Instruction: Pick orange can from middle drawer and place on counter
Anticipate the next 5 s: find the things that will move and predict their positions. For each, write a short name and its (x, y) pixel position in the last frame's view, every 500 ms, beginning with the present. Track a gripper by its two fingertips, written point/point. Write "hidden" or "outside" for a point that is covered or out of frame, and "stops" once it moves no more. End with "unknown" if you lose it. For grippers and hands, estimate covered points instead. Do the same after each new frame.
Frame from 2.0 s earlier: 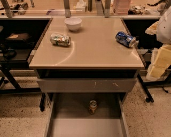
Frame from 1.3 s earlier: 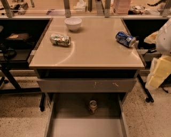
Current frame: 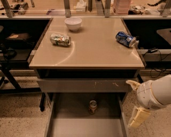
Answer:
gripper with yellow fingers: (126, 82)/(129, 127) (126, 83)/(128, 127) (122, 88)/(123, 128) (119, 93)/(118, 127) (116, 96)/(115, 127) (114, 98)/(112, 128) (110, 101)/(107, 127) (107, 100)/(103, 124) (102, 98)/(97, 122) (98, 98)/(93, 121) (95, 99)/(90, 118)

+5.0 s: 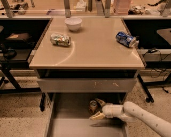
orange can: (93, 107) (92, 108) (94, 109) (96, 107) (98, 102) (101, 96) (101, 97) (101, 91) (102, 79) (103, 73) (104, 66)
gripper with yellow fingers: (95, 99)/(90, 118) (93, 102)/(89, 114) (93, 103)/(90, 113) (95, 101)/(92, 111) (98, 96)/(95, 106) (100, 90)/(97, 101) (99, 90)/(97, 102) (99, 84)/(97, 97) (100, 72)/(98, 85) (102, 65)/(99, 79) (103, 57)/(100, 73)

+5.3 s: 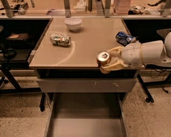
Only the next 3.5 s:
orange can: (104, 62) (96, 50) (92, 37) (95, 38) (97, 39) (99, 39) stops
gripper with yellow fingers: (104, 53)/(101, 68) (97, 39)/(94, 56) (93, 26)/(90, 42) (96, 29)/(92, 42) (98, 31)/(94, 43) (100, 33)/(95, 43) (101, 33)/(95, 43) (101, 33)/(96, 44)

